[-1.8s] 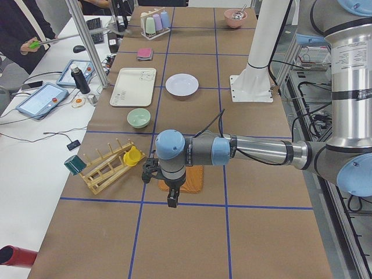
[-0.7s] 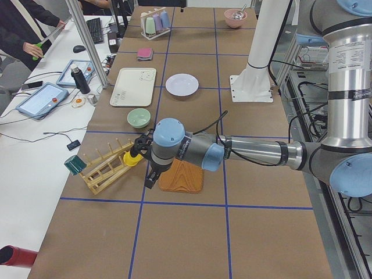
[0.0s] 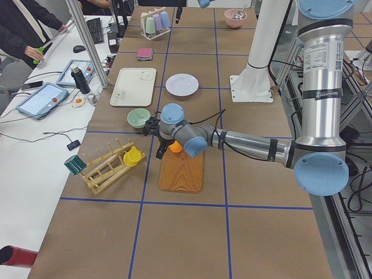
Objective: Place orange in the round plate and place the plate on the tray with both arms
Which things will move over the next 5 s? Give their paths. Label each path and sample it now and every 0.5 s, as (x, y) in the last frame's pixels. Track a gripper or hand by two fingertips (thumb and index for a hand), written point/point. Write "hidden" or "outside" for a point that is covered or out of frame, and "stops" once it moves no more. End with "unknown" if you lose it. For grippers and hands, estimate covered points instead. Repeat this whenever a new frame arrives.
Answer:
orange: (176, 146) (176, 146) (176, 146) (177, 134) (179, 109) (181, 83) hidden hidden hidden (183, 85) (183, 85)
human hand on the left: (41, 53)/(44, 60) (37, 54)/(39, 60) (34, 54)/(33, 59) (32, 55)/(31, 60) stops
robot's left gripper: (160, 157)/(168, 142) (167, 148)/(174, 135) (171, 153)/(177, 141) (173, 144)/(178, 134) (173, 108)/(176, 99) (179, 90)/(180, 82) (180, 88)/(180, 79) (168, 89)/(172, 79) (146, 129)/(156, 117) (139, 193)/(151, 175) (148, 209)/(157, 188)
robot's right gripper: (177, 25)/(179, 21) (177, 26)/(179, 23) (177, 27)/(179, 23) (177, 27)/(179, 23) (174, 29)/(177, 26) (172, 38)/(176, 37) (176, 45)/(180, 46) (184, 54)/(190, 57) (191, 61)/(197, 66) (191, 67)/(197, 72) (190, 73)/(195, 77)

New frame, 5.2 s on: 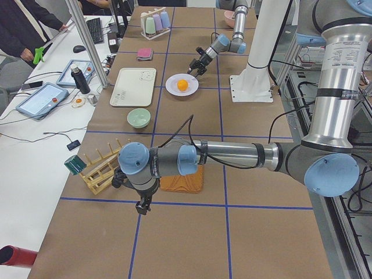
orange: (183, 85) (181, 86) (165, 82) (147, 77) (131, 73) (130, 81) (135, 84) stops
white round plate: (182, 85) (180, 86) (166, 82) (151, 78) (136, 74) (133, 80) stops
green-handled reacher stick: (57, 38) (57, 38) (57, 38) (57, 37) (56, 37) (52, 34) (36, 24) (15, 19) (8, 12) (9, 6) (15, 7)
human hand on the left: (32, 55)/(31, 61) (32, 55)/(31, 61) (34, 55)/(32, 60) (35, 54)/(34, 59) (37, 54)/(35, 59) (34, 54)/(35, 60) (25, 52)/(27, 58) (14, 45)/(15, 49) (12, 27)/(13, 32) (13, 6)/(16, 13) (17, 4)/(17, 10)
human hand on the right: (63, 28)/(67, 28) (63, 28)/(67, 28) (63, 28)/(67, 28) (62, 28)/(67, 28) (62, 28)/(66, 28) (59, 24)/(63, 24) (52, 14)/(56, 16) outside outside (3, 2)/(6, 4) (10, 9)/(14, 16)
robot's left gripper: (148, 209)/(157, 188) (148, 209)/(157, 188) (148, 208)/(157, 187) (147, 207)/(156, 186) (146, 204)/(155, 183) (146, 203)/(155, 181) (147, 203)/(156, 182) (147, 204)/(157, 183) (146, 202)/(158, 182) (149, 204)/(160, 185) (151, 205)/(162, 185)
robot's right gripper: (188, 75)/(193, 79) (183, 78)/(187, 81) (180, 77)/(181, 77) (167, 66)/(167, 67) (145, 69)/(145, 69) (142, 70)/(145, 73) (148, 64)/(156, 64) (152, 37)/(155, 33) (166, 13)/(166, 8) (179, 2)/outside (186, 0)/outside

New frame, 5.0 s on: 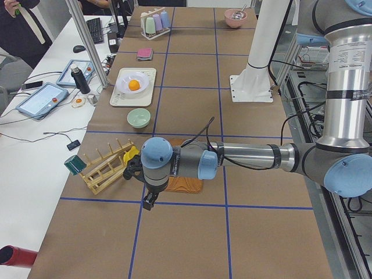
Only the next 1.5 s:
human hand on the right: (10, 10)/(15, 16) (10, 6)/(15, 11) (10, 3)/(16, 5) (10, 1)/(16, 2)

